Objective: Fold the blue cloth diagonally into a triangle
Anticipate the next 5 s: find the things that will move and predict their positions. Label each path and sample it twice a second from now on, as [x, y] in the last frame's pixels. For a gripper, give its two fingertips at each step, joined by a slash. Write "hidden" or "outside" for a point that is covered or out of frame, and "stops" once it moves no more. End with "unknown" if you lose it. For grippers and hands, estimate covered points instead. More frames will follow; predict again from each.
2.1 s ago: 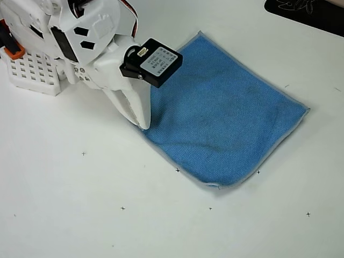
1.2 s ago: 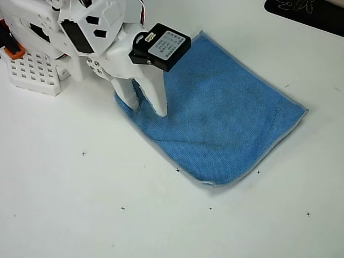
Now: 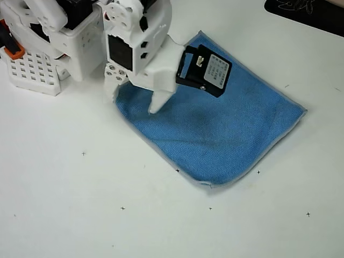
gripper: [149, 112]/[115, 99] [196, 112]/[157, 103] [258, 110]/[216, 107] [279, 114]/[237, 112] [304, 119]/[262, 118] [300, 117]/[260, 115] [317, 122]/[277, 121] [308, 121]/[270, 119] [311, 107]/[273, 107] [304, 113]/[268, 111] [302, 115]/[285, 114]

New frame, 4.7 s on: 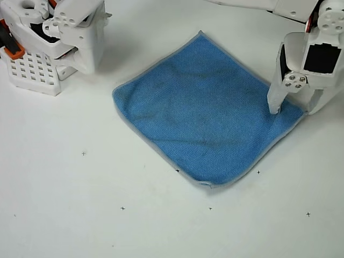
blue cloth: [207, 109] [208, 109] [210, 109] [213, 110] [217, 110] [210, 113] [206, 113] [202, 113] [195, 114] [187, 113] [183, 113]
gripper: [305, 112]/[275, 111] [302, 114]/[288, 114] [302, 113]/[302, 113] [298, 109]/[298, 109] [313, 96]/[313, 96] [254, 114]/[254, 114] [248, 113]/[248, 113] [251, 98]/[251, 98] [205, 93]/[205, 93] [173, 84]/[173, 84] [165, 73]/[165, 73]

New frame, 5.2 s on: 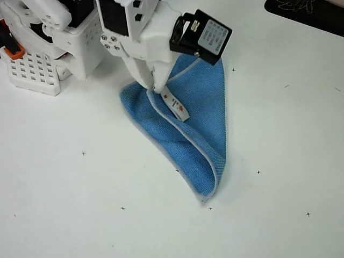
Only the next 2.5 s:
gripper: [158, 90]/[158, 90] [147, 96]/[147, 96] [154, 96]/[152, 96] [163, 98]/[134, 95] [163, 100]/[129, 96] [158, 106]/[126, 100]

